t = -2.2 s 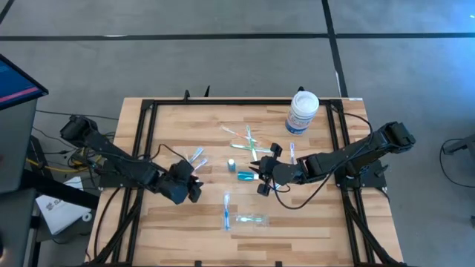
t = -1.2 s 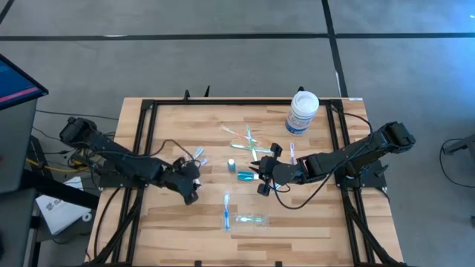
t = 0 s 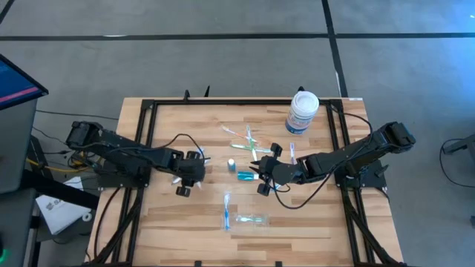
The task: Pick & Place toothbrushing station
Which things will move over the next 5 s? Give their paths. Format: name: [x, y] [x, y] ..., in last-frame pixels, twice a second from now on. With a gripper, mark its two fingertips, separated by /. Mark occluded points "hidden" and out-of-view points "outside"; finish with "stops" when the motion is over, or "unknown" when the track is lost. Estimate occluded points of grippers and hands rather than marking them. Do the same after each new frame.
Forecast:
wrapped pink toothbrush: [190, 171] [189, 171] [188, 170] [187, 169] [187, 170] [190, 170] [198, 174] [207, 170] [214, 158] [221, 152] [228, 154]
robot's left gripper: [198, 175]/[197, 181] [198, 177]/[195, 182] [197, 175]/[193, 180] [194, 178]/[191, 182] [190, 179]/[190, 180] [203, 176]/[202, 177] [212, 170]/[212, 171] [218, 163]/[218, 164] [222, 143]/[222, 144] [226, 137]/[226, 137] [235, 141]/[235, 142]

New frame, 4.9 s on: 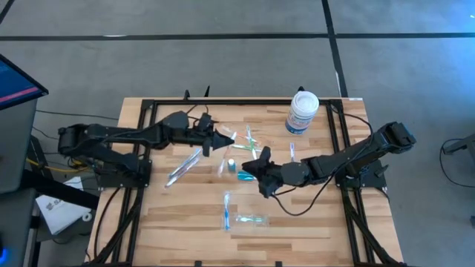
wrapped pink toothbrush: [227, 154] [230, 155] [230, 155] [230, 154] [230, 155] [230, 156] [229, 156] [228, 157] [228, 159] [230, 160] [236, 161]
robot's right gripper: [243, 169]/[242, 166] [236, 172]/[235, 170] [230, 171]/[229, 170] [229, 168]/[228, 167] [228, 167]/[227, 166] [227, 167]/[225, 164] [227, 164]/[224, 163] [221, 164]/[219, 164] [221, 164]/[220, 164] [223, 163]/[223, 163] [224, 165]/[224, 165]

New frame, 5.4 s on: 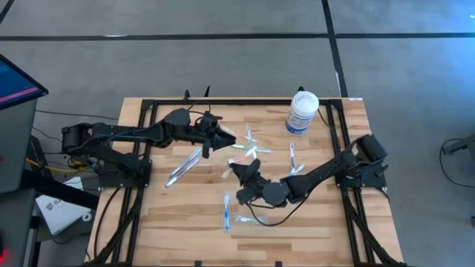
wrapped pink toothbrush: [240, 162] [248, 169] [256, 176] [264, 189] [267, 203] [265, 209] [264, 215] [262, 219] [261, 220] stops
robot's left gripper: [236, 138]/[235, 142] [232, 141]/[232, 145] [223, 143]/[222, 146] [220, 144]/[219, 148] stops
robot's right gripper: [231, 164]/[231, 164] [244, 170]/[244, 170] [253, 174]/[253, 173] [261, 190]/[261, 190] [265, 205]/[265, 205] [264, 212]/[264, 212] [263, 217]/[263, 217] [259, 219]/[259, 219] stops

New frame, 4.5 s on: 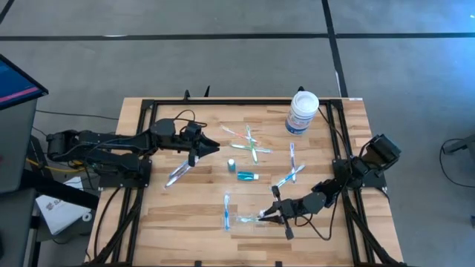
wrapped pink toothbrush: [259, 220] [258, 221] [257, 223] [256, 226] [255, 229] stops
robot's right gripper: [259, 220]/[258, 218] [258, 219]/[258, 217] [259, 220]/[258, 216] [260, 223]/[257, 212] [266, 215]/[264, 206] [274, 191]/[274, 185] [278, 172]/[281, 168] [284, 157]/[288, 155] [288, 151]/[292, 149] stops

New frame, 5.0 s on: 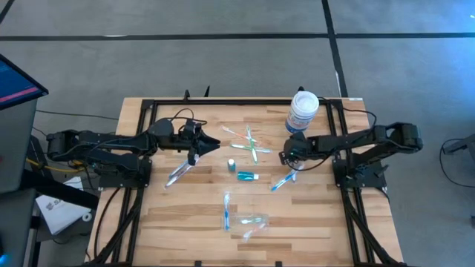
wrapped purple toothbrush: [293, 162] [293, 162] [292, 162] [285, 153] [279, 143] [266, 138] [253, 141] [249, 148] [243, 154] [237, 157] [238, 159]
robot's left gripper: [220, 142]/[220, 146] [220, 142]/[220, 146] [220, 142]/[220, 146] [220, 142]/[220, 146] [220, 143]/[220, 146] [220, 142]/[220, 146] [221, 140]/[221, 145] [223, 143]/[223, 149] [226, 146]/[226, 151] [231, 149]/[231, 154] [237, 153]/[235, 158]
robot's right gripper: [289, 152]/[293, 151] [290, 151]/[294, 150] [291, 154]/[294, 152] [286, 149]/[286, 149] [274, 140]/[274, 140] [262, 125]/[262, 125] [250, 134]/[250, 134] [250, 138]/[250, 138] [239, 147]/[239, 147] stops

